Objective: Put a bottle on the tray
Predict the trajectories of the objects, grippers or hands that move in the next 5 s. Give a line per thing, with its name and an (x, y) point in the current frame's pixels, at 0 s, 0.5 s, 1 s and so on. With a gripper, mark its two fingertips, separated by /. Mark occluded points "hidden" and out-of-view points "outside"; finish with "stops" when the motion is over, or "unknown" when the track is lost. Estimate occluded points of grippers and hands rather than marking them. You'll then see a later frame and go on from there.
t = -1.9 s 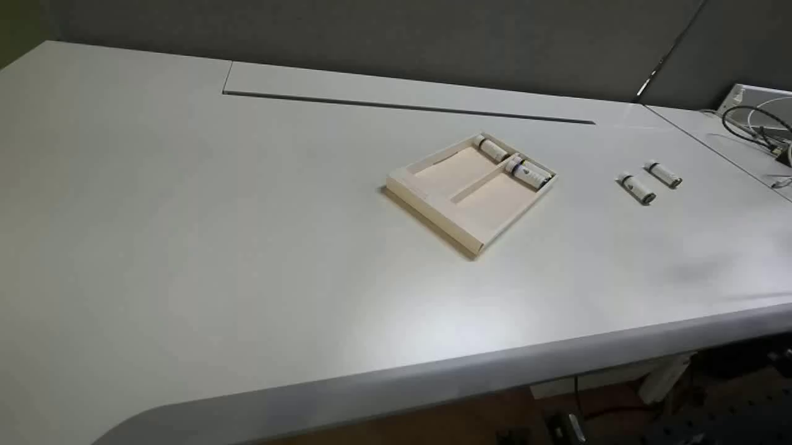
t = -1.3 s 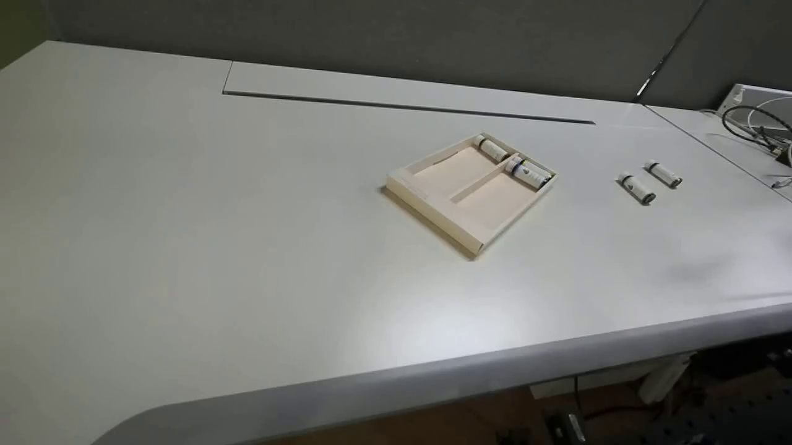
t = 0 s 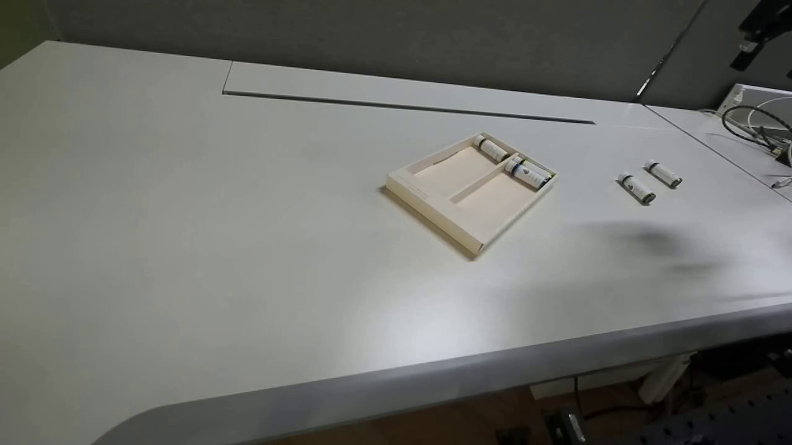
small white bottle: (637, 189) (637, 189) (637, 189) (637, 189) (637, 189) (638, 189) (631, 181) (599, 155) (567, 129) (540, 113) (538, 112)
gripper: outside/(740, 69) (790, 77)/(738, 70) (717, 133)/(675, 133) (668, 167)/(631, 169) (659, 176)/(623, 178) (647, 185)/(627, 186) (648, 187)/(638, 187) (640, 152)/(630, 152) (587, 123)/(578, 123) (539, 111)/(530, 112) (541, 110)/(531, 112)

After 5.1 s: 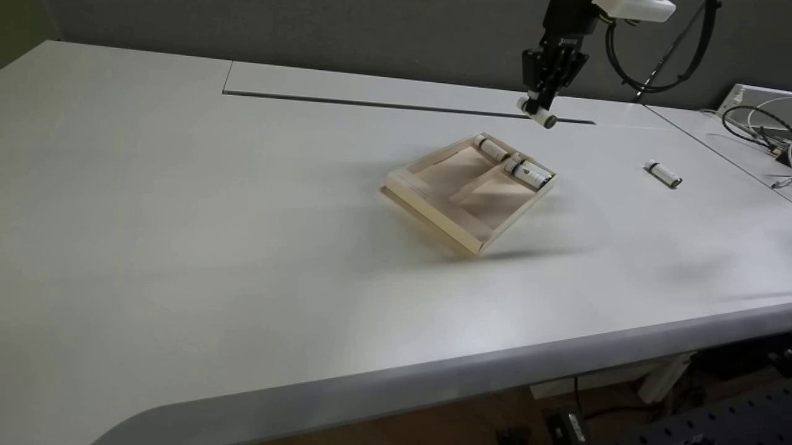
small white bottle: (538, 112) (534, 112) (506, 119) (483, 129) (474, 136) (472, 136) (471, 136) (480, 140) (489, 145) (490, 147) (493, 151)
gripper: (541, 110)/(531, 112) (537, 111)/(528, 112) (510, 116)/(501, 118) (486, 126)/(478, 129) (476, 134)/(468, 136) (475, 134)/(467, 136) (475, 135)/(467, 137) (483, 137)/(475, 140) (492, 142)/(484, 144) stops

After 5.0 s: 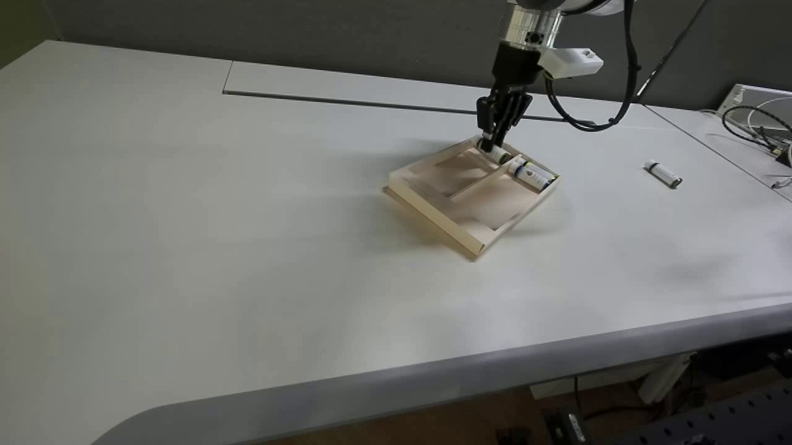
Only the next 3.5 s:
small white bottle: (493, 151) (490, 157) (489, 156) (489, 156) (492, 155) (510, 152) (525, 151) (527, 150)
beige divided tray: (474, 193) (474, 193) (474, 193) (474, 193) (475, 191) (485, 180) (495, 172) (497, 171)
small white bottle: (495, 152) (496, 152) (496, 152) (496, 152) (499, 152) (518, 150) (533, 150) (536, 150)
small white bottle: (528, 177) (528, 177) (528, 177) (528, 177) (530, 177) (541, 178) (552, 177) (554, 177)
small white bottle: (537, 172) (537, 172) (537, 172) (537, 172) (539, 172) (550, 174) (562, 175) (566, 176)
gripper: (494, 147)/(486, 149) (502, 140)/(483, 146) (486, 138)/(481, 140) (476, 155)/(476, 155) (487, 160)/(487, 160) (508, 156)/(508, 156) (530, 152)/(529, 152) (535, 134)/(535, 134)

